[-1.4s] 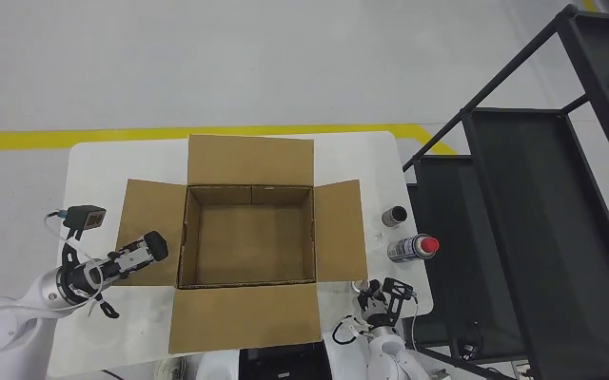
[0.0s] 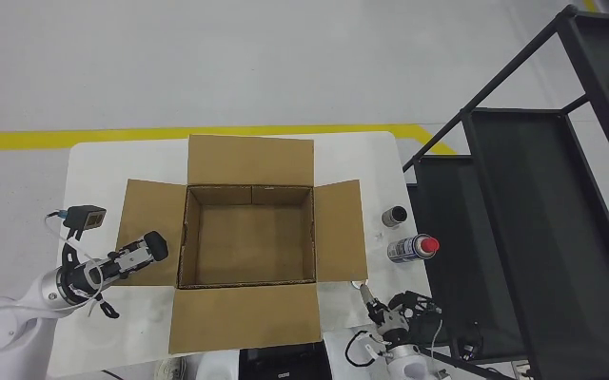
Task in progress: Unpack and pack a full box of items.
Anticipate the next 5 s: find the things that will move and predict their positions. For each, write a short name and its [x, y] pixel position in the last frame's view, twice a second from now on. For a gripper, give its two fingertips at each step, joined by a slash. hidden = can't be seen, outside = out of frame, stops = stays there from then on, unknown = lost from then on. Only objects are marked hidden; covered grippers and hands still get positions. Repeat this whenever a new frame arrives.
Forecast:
white tape roll: [360, 282] [360, 282] [360, 282] [359, 283] [359, 285] [381, 274] [388, 250] [315, 259] [278, 244] hidden hidden
robot's right gripper: [359, 286]/[397, 297] [356, 285]/[390, 294] [356, 275]/[372, 282] [355, 277]/[368, 284] [360, 280]/[361, 280] [378, 273]/[378, 273] [396, 247]/[396, 247] [320, 255]/[320, 255] [283, 243]/[284, 243] [277, 239]/[278, 239] [253, 240]/[292, 243]

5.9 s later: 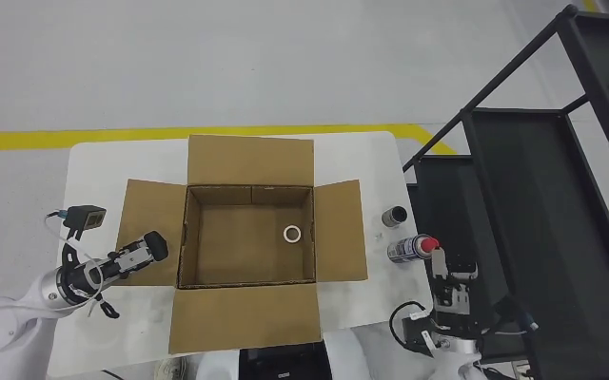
blue spray can with red cap: [412, 248] [412, 248] [412, 248] [412, 248] [412, 248] [412, 248] [416, 245] [423, 239] [405, 237] [298, 244] [274, 234]
robot's right gripper: [434, 249]/[461, 257] [421, 246]/[461, 270] [407, 247]/[450, 274] [396, 244]/[440, 270] [393, 237]/[435, 264] [394, 233]/[433, 258] [404, 233]/[427, 248] [430, 230]/[452, 246] [385, 225]/[408, 224] [274, 246]/[304, 236] [255, 240]/[286, 234]

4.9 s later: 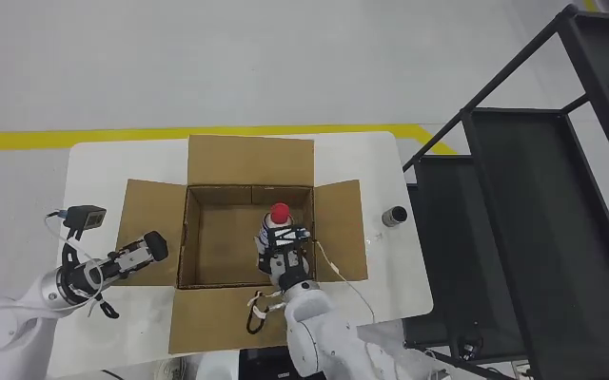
blue spray can with red cap: [275, 234] [272, 237] [268, 240] [261, 242] [254, 244] [258, 243] [265, 242] [269, 240] stops
gray metal tube: [394, 217] [394, 217] [394, 217] [394, 217] [394, 217] [394, 217] [394, 217] [394, 217] [394, 217] [394, 215] [406, 216]
robot's right gripper: [255, 238]/[287, 232] [257, 236]/[287, 233] [247, 233]/[294, 234] [298, 213]/[348, 212] [402, 208]/[436, 226] [382, 202]/[418, 226] [378, 204]/[417, 228] [377, 206]/[417, 229] [371, 206]/[410, 228] [383, 207]/[401, 218] [396, 206]/[410, 215]

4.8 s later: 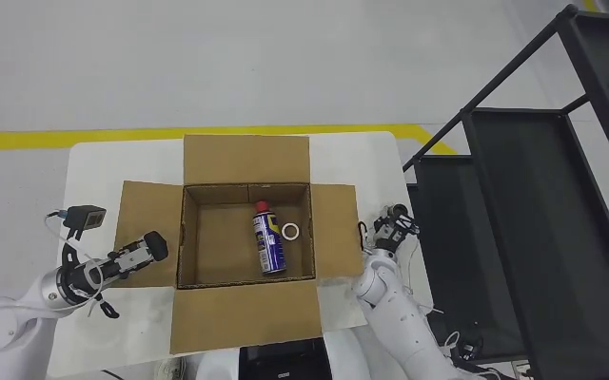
gray metal tube: [395, 214] [423, 219] [396, 228] [308, 239] [263, 231] [247, 229] [235, 228] [229, 230] [225, 232] hidden hidden
robot's right gripper: [387, 206]/[401, 215] [416, 207]/[431, 217] [382, 223]/[402, 224] [283, 235]/[306, 226] [251, 234]/[273, 224] [252, 233]/[274, 222] [207, 234]/[225, 220] [211, 233]/[225, 218] [209, 238]/[220, 221] [205, 242]/[226, 214] [192, 240]/[230, 193]

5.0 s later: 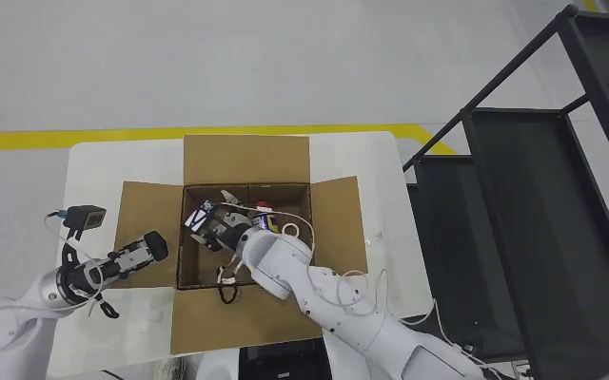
cardboard box: [246, 236] [246, 236] [246, 236] [246, 236] [246, 236] [246, 236] [247, 236] [253, 237] [258, 238] stops
robot's left gripper: [170, 240]/[146, 253] [170, 240]/[146, 253] [170, 240]/[146, 253] [170, 240]/[146, 253] [141, 229]/[121, 237] [124, 220]/[119, 209] [111, 216]/[103, 204] [173, 220]/[149, 218] [225, 225]/[216, 220] [238, 225]/[243, 219] [236, 228]/[242, 220]
robot's right gripper: [192, 240]/[230, 193] [202, 299]/[240, 225] [284, 306]/[300, 242] [300, 302]/[315, 241] [343, 270]/[338, 233] [404, 223]/[390, 218] [378, 229]/[369, 227] [361, 253]/[346, 239] [313, 267]/[311, 253] [290, 277]/[301, 261] [275, 280]/[293, 261]

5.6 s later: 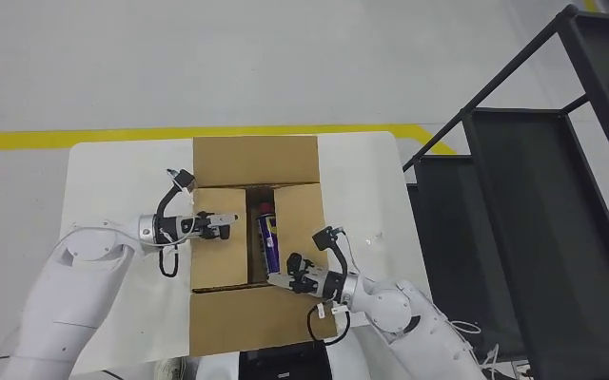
cardboard box: [259, 238] [260, 238] [260, 238] [260, 236] [260, 226] [259, 220] [259, 220] [259, 220] [265, 223] [265, 236] [265, 236]
robot's left gripper: [234, 226]/[235, 217] [218, 212]/[195, 211] [173, 213]/[136, 215] [167, 215]/[132, 218] [169, 217]/[136, 220] [170, 207]/[145, 210] [177, 174]/[166, 169] [198, 150]/[198, 145] [215, 145]/[210, 151] [216, 197]/[212, 211] [216, 203]/[212, 215]
robot's right gripper: [268, 280]/[290, 262] [285, 287]/[288, 259] [344, 283]/[349, 267] [321, 342]/[326, 319] [317, 318]/[307, 292] [290, 271]/[297, 259] [283, 285]/[290, 265] [288, 285]/[294, 265] [287, 284]/[294, 265] [284, 279]/[293, 260] [293, 245]/[304, 235]

